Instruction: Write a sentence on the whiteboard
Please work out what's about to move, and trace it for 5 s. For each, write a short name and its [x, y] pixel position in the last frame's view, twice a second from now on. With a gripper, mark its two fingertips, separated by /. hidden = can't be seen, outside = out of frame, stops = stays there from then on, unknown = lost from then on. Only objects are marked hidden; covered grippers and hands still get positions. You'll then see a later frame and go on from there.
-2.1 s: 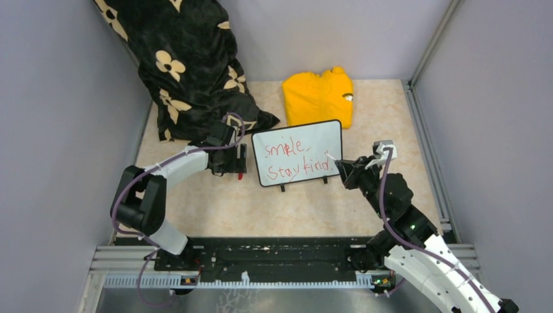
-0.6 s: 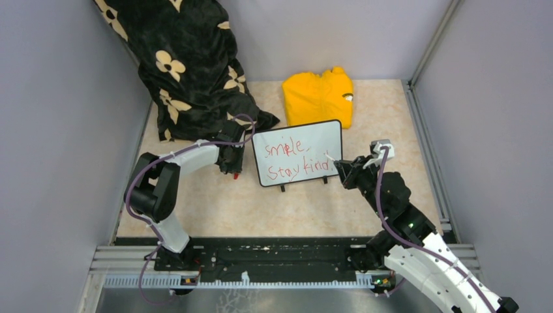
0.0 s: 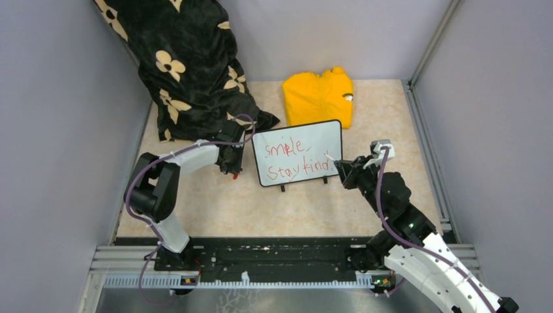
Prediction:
red marker cap: [236, 176] hidden hidden hidden [233, 121] [234, 127] [234, 131] stops
white marker pen: [342, 163] [339, 153] [336, 143] [312, 147] [287, 151] [268, 157] [258, 161] [255, 160] stops
robot's left gripper: [236, 173]/[238, 173] [231, 173]/[231, 173] [222, 141]/[222, 141] [224, 110]/[224, 110] [231, 118]/[231, 118] [230, 123]/[230, 123] [232, 128]/[232, 128] stops
robot's right gripper: [337, 160]/[339, 160] [337, 160]/[339, 160] [333, 138]/[335, 138] [289, 138]/[291, 137] [287, 151]/[289, 149] [262, 164]/[265, 162] [257, 160]/[260, 159] stops

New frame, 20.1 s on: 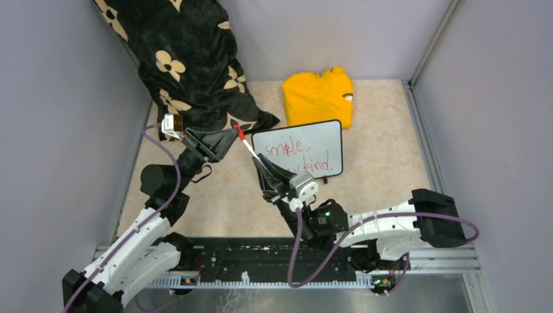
red marker cap: [240, 132] [239, 128] [238, 125] [239, 123] [238, 124] [235, 128] [234, 137] [226, 148] [224, 149] hidden [240, 179]
white marker pen: [256, 156] [253, 153] [250, 149] [251, 148] [250, 149] [249, 151] [252, 158] [246, 166] [239, 172] [232, 187] [241, 195]
robot's left gripper: [238, 129]/[238, 129] [239, 129]/[239, 129] [237, 122]/[237, 122] [239, 123]/[239, 123] [242, 122]/[242, 122] [247, 142]/[242, 142] [250, 145]/[245, 146] [246, 147]/[245, 147] [231, 147]/[232, 146] [224, 173]/[226, 173] [223, 183]/[235, 178]
robot's right gripper: [255, 155]/[258, 154] [253, 152]/[255, 150] [245, 142]/[247, 141] [245, 141]/[248, 140] [246, 139]/[249, 138] [245, 143]/[248, 142] [248, 152]/[250, 150] [244, 164]/[246, 162] [255, 188]/[275, 170] [281, 189]/[302, 176] [283, 189]/[304, 176]

